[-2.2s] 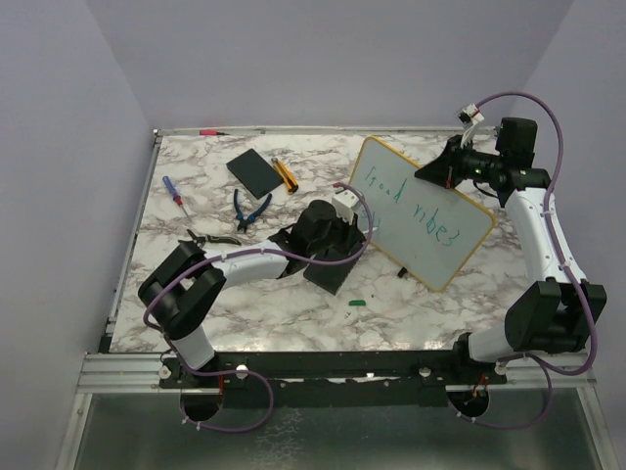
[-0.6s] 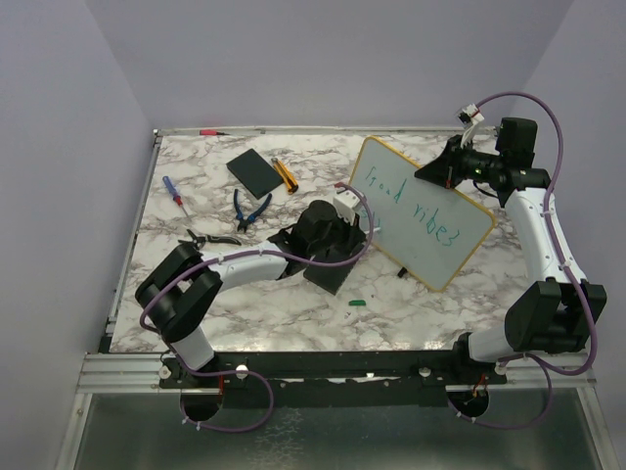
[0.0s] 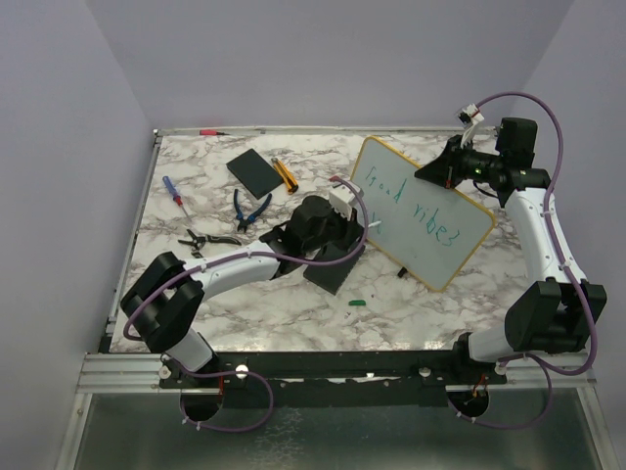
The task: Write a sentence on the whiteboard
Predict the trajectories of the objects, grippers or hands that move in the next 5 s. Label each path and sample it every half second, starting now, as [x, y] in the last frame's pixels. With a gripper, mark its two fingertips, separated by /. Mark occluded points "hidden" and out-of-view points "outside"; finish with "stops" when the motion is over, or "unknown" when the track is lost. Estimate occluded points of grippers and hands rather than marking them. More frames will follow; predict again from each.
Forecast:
white marker pen: [364, 228] [369, 225] [372, 227] [375, 231] [371, 238] [370, 239] [370, 239] [372, 238] [375, 239] [377, 236] [383, 234]
robot's left gripper: [363, 228]/[364, 229] [368, 223]/[370, 224] [371, 226]/[372, 227] [372, 230]/[374, 231] [370, 235]/[371, 236] [367, 239]/[369, 240] [370, 236]/[371, 237] [371, 236]/[373, 237] [374, 238]/[375, 239] [375, 232]/[376, 233] [381, 229]/[383, 230]

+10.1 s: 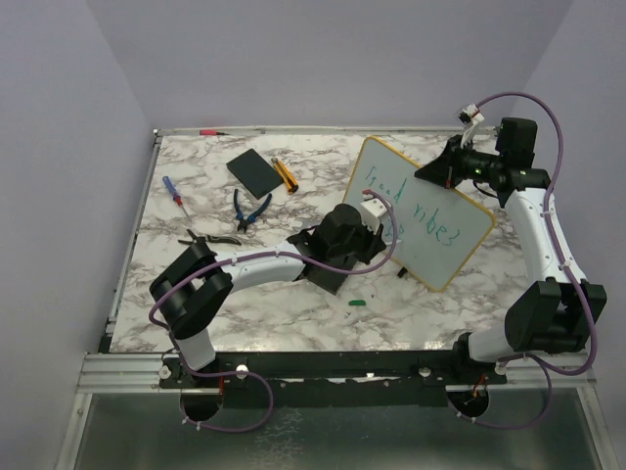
white marker pen: [384, 245] [386, 244] [389, 243] stops

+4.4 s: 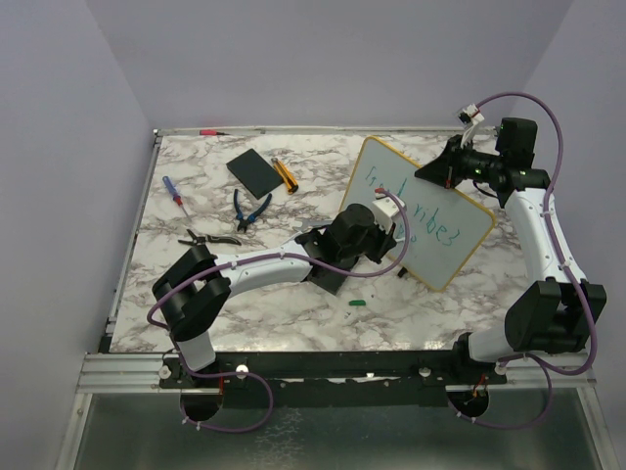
white marker pen: [393, 243] [394, 242] [394, 240] [394, 239] [398, 242] [402, 245] [402, 251] [403, 254] [404, 257] [405, 253] [406, 251]
robot's left gripper: [393, 239]/[394, 241] [394, 240]/[396, 242] [397, 241]/[398, 242] [392, 239]/[394, 240] [396, 248]/[397, 249] [401, 244]/[403, 246] [401, 248]/[402, 250] stops

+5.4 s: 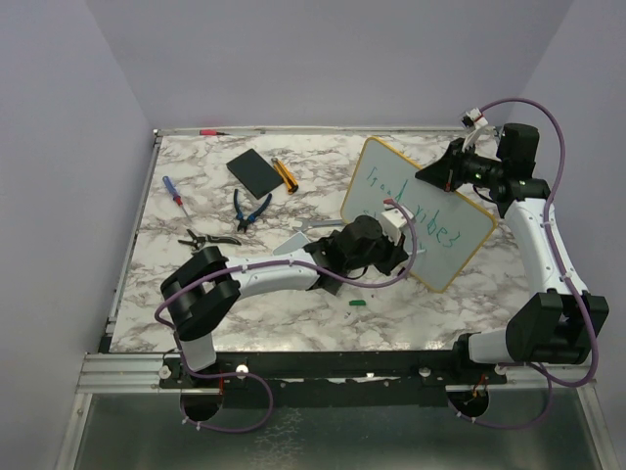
robot's left gripper: [406, 254]/[407, 255] [404, 260]/[405, 261] [409, 263]/[411, 265] [412, 254]/[413, 256] [411, 252]/[412, 254] [403, 261]/[404, 262] [409, 255]/[410, 256] [410, 255]/[411, 256] [410, 260]/[411, 261] [409, 264]/[410, 265] [417, 266]/[418, 267]

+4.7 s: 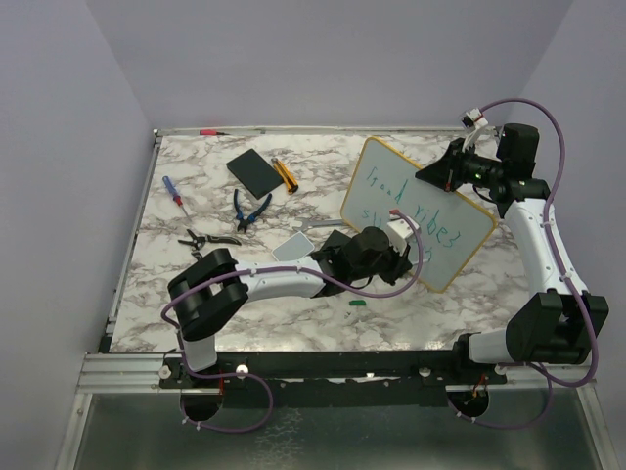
white marker pen: [411, 264] [423, 262] [424, 264] [422, 265] [421, 266] [422, 266] [422, 267] [430, 264] [432, 263] [426, 266] [421, 269]
robot's left gripper: [410, 264]/[411, 265] [420, 262]/[422, 264] [420, 263]/[422, 264] [419, 262]/[420, 263] [415, 264]/[416, 266] [415, 265]/[417, 266] [419, 267]/[420, 268] [425, 262]/[427, 263] [428, 259]/[430, 260] [419, 267]/[420, 269] [419, 269]/[420, 270]

